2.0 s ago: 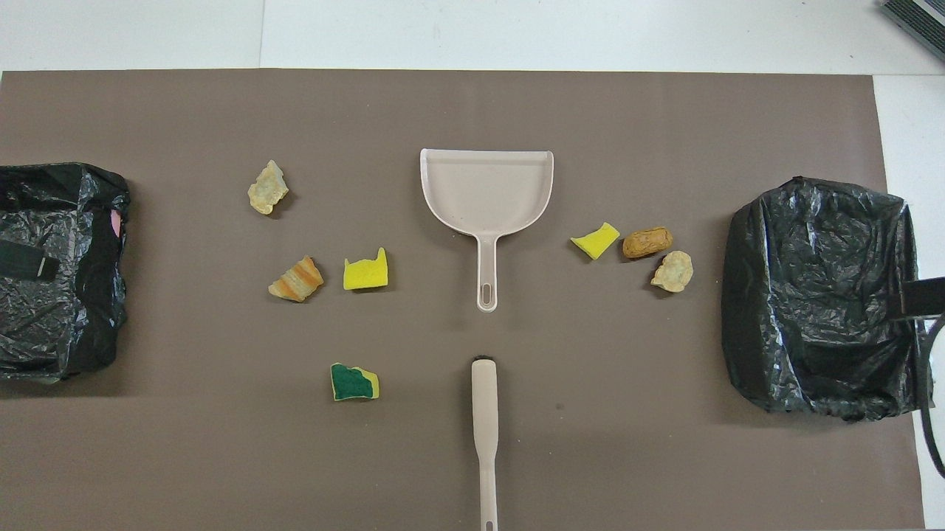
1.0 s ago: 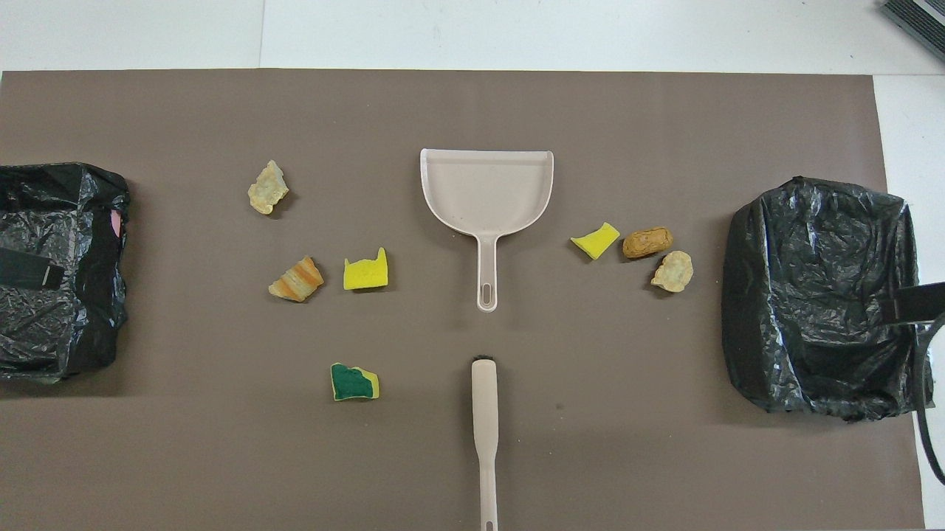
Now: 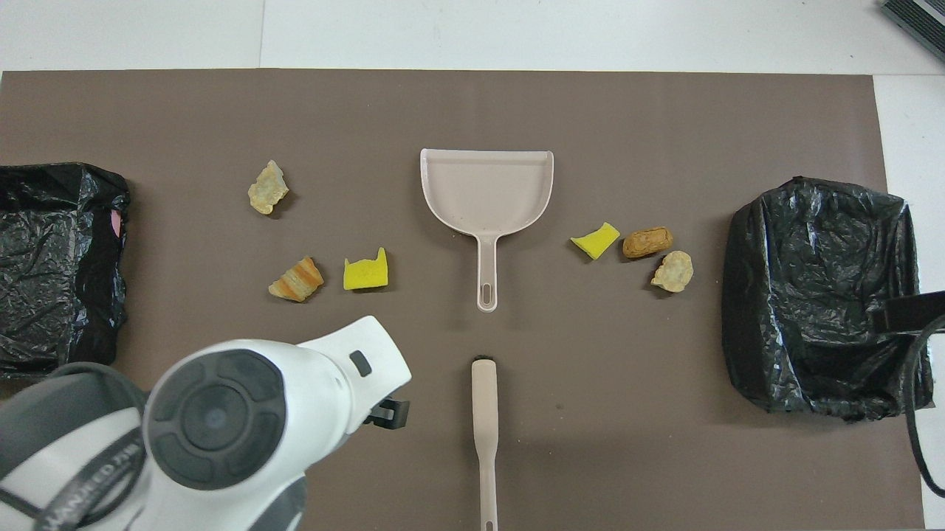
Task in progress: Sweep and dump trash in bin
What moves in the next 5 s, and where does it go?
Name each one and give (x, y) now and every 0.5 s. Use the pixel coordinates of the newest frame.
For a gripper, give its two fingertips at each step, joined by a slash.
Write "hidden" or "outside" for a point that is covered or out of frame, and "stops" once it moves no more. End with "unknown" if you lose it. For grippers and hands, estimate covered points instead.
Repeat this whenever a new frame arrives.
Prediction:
beige dustpan: (487, 209) (487, 209) (487, 209) (487, 209) (487, 209) (487, 209) (487, 209) (479, 206) (472, 193) (483, 248) (483, 292)
beige hand brush: (486, 444) (486, 444) (486, 444) (484, 445) (455, 437) (425, 428) (330, 371) (279, 323) (245, 317) (231, 353) (256, 345)
green and yellow sponge piece: hidden (354, 382) (354, 382) (354, 382) (354, 382) (354, 382) hidden (297, 357) stops
robot's left gripper: (430, 427)/(361, 414) (501, 469)/(440, 460) (521, 486)/(465, 478) (497, 487)/(473, 485) (458, 485)/(442, 484) (389, 450)/(373, 449) (328, 398)/(312, 396) (277, 352)/(260, 349) (230, 366)/(212, 367) (250, 388)/(234, 394) (285, 363)/(270, 368)
robot's right gripper: outside/(891, 322) (906, 295)/(817, 293) (724, 264)/(654, 257) (585, 265)/(526, 255) (550, 273)/(495, 266) (541, 277)/(486, 271) (521, 284)/(472, 280) (495, 282)/(477, 281) (542, 274)/(524, 282) (581, 299)/(572, 317) (579, 319)/(573, 338)

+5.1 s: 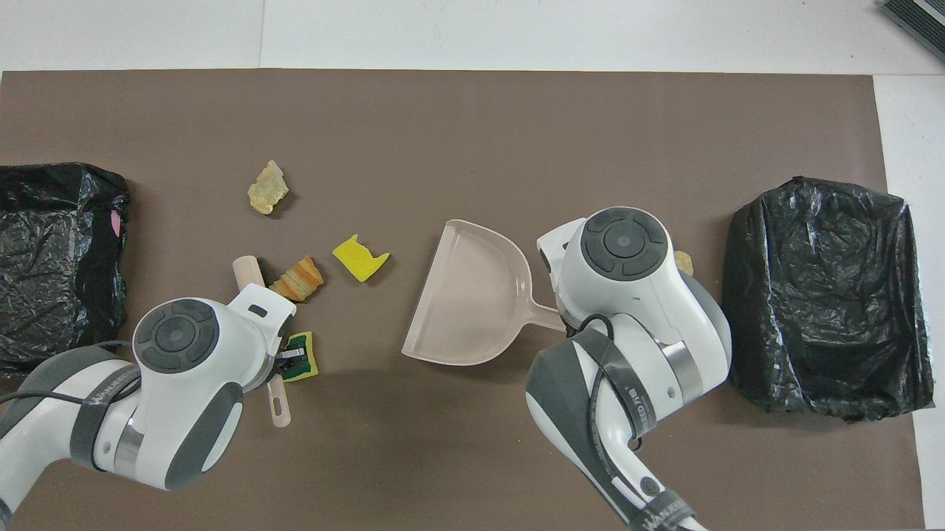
beige dustpan: (483, 299) (483, 323) (480, 323) (480, 323) (480, 323) (483, 320) (484, 312) (486, 302) stops
beige hand brush: (263, 341) (313, 325) (357, 339) (380, 383) (325, 437) (258, 448) (277, 421) (308, 384) (356, 364) (412, 365) (430, 350)
orange striped bread piece: (297, 280) (360, 270) (408, 271) (460, 329) (463, 337) (467, 333) (467, 325) (468, 316) (468, 316) (474, 318) (489, 326)
yellow sponge piece: (360, 258) (400, 261) (441, 247) (495, 296) (498, 303) (499, 299) (500, 292) (502, 285) stops
green and yellow sponge piece: (297, 357) (297, 357) hidden hidden (298, 355) (298, 355) (308, 346) (327, 326) (375, 300) (450, 297) (473, 285)
robot's left gripper: (291, 357)/(275, 360) (324, 353)/(309, 352) (362, 370)/(348, 365) (378, 423)/(364, 415) (312, 487)/(295, 481) (261, 485)/(242, 489) (275, 455)/(259, 462) (339, 396)/(325, 404) (399, 393)/(383, 395) (432, 397)/(417, 394) (436, 379)/(421, 377)
robot's right gripper: (573, 327)/(568, 345) (576, 346)/(570, 364) (573, 348)/(567, 366) (573, 348)/(567, 366) (573, 348)/(567, 366) (575, 334)/(570, 352) (577, 328)/(570, 346) stops

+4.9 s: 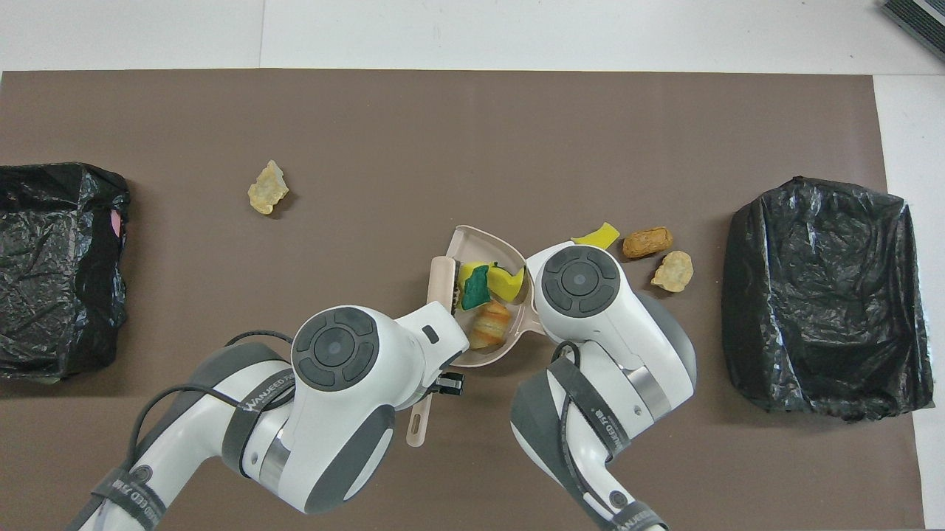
beige dustpan: (486, 302) (486, 302) (486, 302) (486, 302) (486, 302) (486, 302) (486, 302) (489, 299) (496, 297) (499, 295) (507, 282)
beige hand brush: (431, 351) (424, 345) (384, 341) (255, 240) (214, 218) (213, 226) (264, 270) (360, 318) (402, 343) (399, 356) (388, 380)
pale croissant piece: (267, 187) (267, 187) (267, 187) (267, 187) (267, 187) (267, 187) (325, 228) (420, 275) (463, 299) (465, 305) (470, 292)
orange striped bread piece: (489, 326) (489, 326) (489, 326) (489, 326) (489, 326) (489, 326) (489, 326) (491, 323) (498, 318) (499, 317) (507, 305)
yellow sponge piece: (503, 282) (502, 286) (501, 283) (501, 283) (501, 283) (501, 283) (501, 283) (503, 282) (511, 280) (514, 280) (523, 268)
green and yellow sponge piece: (474, 285) (468, 285) (440, 282) (440, 282) (440, 282) (440, 282) (440, 282) (446, 280) (480, 283) (484, 286) (491, 273)
robot's left gripper: (438, 380)/(422, 377) (394, 370)/(378, 368) (365, 355)/(349, 353) (237, 264)/(220, 263) (176, 231)/(159, 229) (204, 257)/(190, 252) (257, 303)/(245, 296) (358, 351)/(346, 343) (403, 381)/(390, 373) (389, 391)/(374, 385) (370, 419)/(354, 417)

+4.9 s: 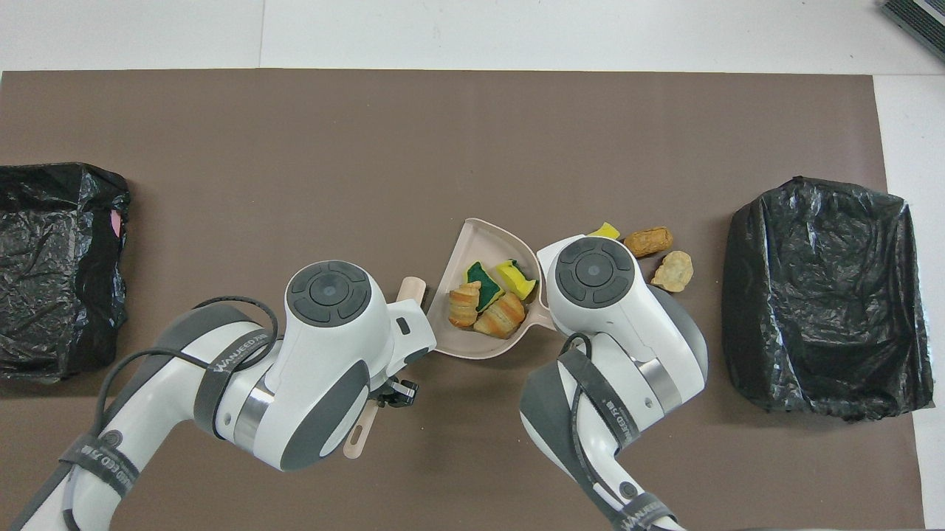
beige dustpan: (501, 294) (530, 241) (676, 200) (812, 229) (941, 298) (944, 314) (944, 306) (944, 274) (896, 223) (749, 189) (574, 177)
beige hand brush: (385, 367) (396, 427) (439, 480) (441, 488) (447, 497) stops
pale croissant piece: (464, 304) (494, 248) (623, 209) (752, 244) (871, 325) (831, 326) stops
orange striped bread piece: (501, 316) (531, 266) (668, 234) (803, 265) (933, 333) (859, 349) (834, 359) stops
yellow sponge piece: (515, 279) (552, 227) (705, 194) (840, 224) (893, 284) (855, 292) (859, 295) (865, 299) stops
green and yellow sponge piece: (484, 285) (515, 229) (654, 186) (783, 218) hidden (899, 305) (894, 314) (892, 324) stops
robot's left gripper: (372, 412)/(355, 408) (406, 462)/(389, 463) (452, 526)/(436, 527) outside outside outside (484, 486)/(436, 489) (429, 366)/(361, 365) (306, 276)/(231, 270) (135, 252)/(50, 238) (100, 259)/(6, 244)
robot's right gripper: (586, 319)/(579, 337) (620, 285)/(610, 302) (779, 265)/(765, 283) outside outside outside outside outside outside (726, 284)/(701, 284) (557, 259)/(536, 255)

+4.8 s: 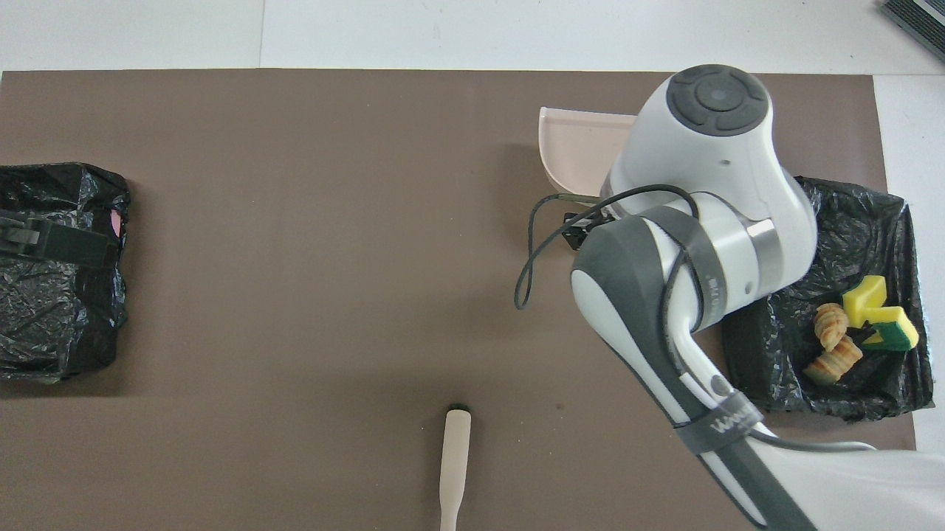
beige dustpan: (607, 171) (516, 187) (456, 200) (441, 207) stops
beige hand brush: (450, 494) (450, 494) (450, 494) (450, 494) (450, 494) (450, 494) (450, 494) (450, 494) (450, 494) (454, 495) (472, 494)
robot's left gripper: (106, 253)/(15, 240) (91, 272)/outside (91, 272)/outside (90, 272)/outside (90, 272)/outside (99, 275)/(4, 257) (207, 240)/(124, 215) (339, 219)/(273, 195) (427, 230)/(372, 211) (447, 249)/(395, 234) (447, 250)/(407, 239)
robot's right gripper: (616, 259)/(595, 255) (485, 270)/(466, 267) (450, 279)/(431, 276) (433, 284)/(414, 281) (454, 272)/(399, 263) (537, 231)/(475, 221) (526, 390)/(456, 387) (498, 521)/(435, 511) outside outside outside

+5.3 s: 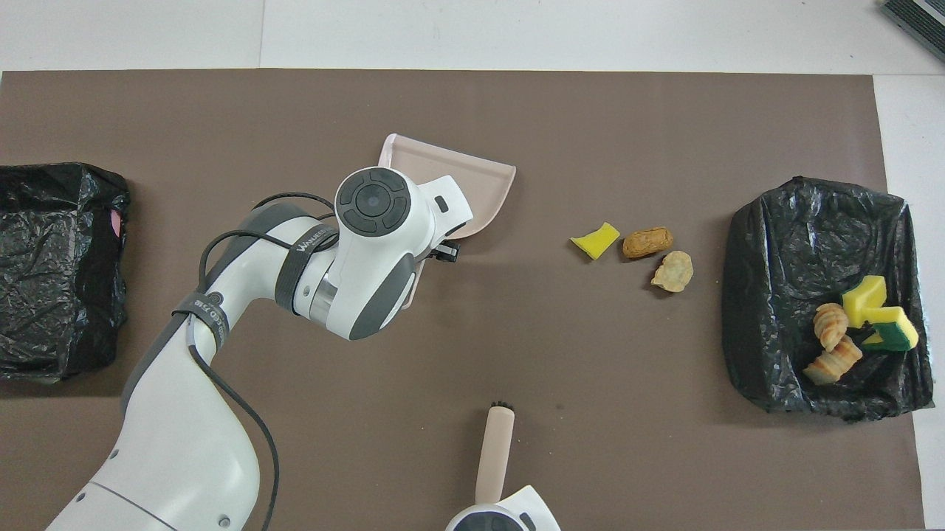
beige dustpan: (442, 204) (428, 199) (418, 215) (415, 249) (425, 268) (425, 271) (427, 273) (427, 271) (418, 264) stops
beige hand brush: (489, 493) (589, 437) (669, 322) (708, 300) (706, 302) (622, 312) (530, 338) (509, 329) (604, 259) (535, 288) (487, 324)
small yellow sponge wedge: (595, 240) (595, 240) (595, 240) (595, 240) (595, 240) (559, 230) (510, 229) (508, 229) (508, 229) (479, 242) (434, 268)
brown nugget piece: (647, 242) (647, 242) (647, 242) (647, 242) (647, 242) (565, 262) (481, 270) (449, 271) (438, 264) (431, 265) (409, 275)
pale bread chunk: (672, 271) (672, 271) hidden (672, 271) (672, 271) (589, 279) (494, 301) (458, 305) (447, 297) (440, 296) (430, 306)
robot's left gripper: (433, 249)/(413, 244) (402, 248)/(386, 239) (369, 252)/(359, 235) (368, 275)/(361, 257) (380, 293)/(374, 274) (380, 297)/(375, 279) (380, 299)/(375, 281) (379, 297)/(373, 279) (371, 292)/(365, 274) (364, 296)/(357, 278) (363, 298)/(357, 280)
robot's right gripper: outside (597, 497)/(578, 494) (690, 364)/(672, 364) (733, 339)/(716, 343) (736, 340)/(719, 343) (646, 347)/(631, 352) (548, 378)/(534, 382) (518, 375)/(503, 377) (632, 299)/(617, 307) (554, 322)/(541, 329) (504, 367)/(490, 372)

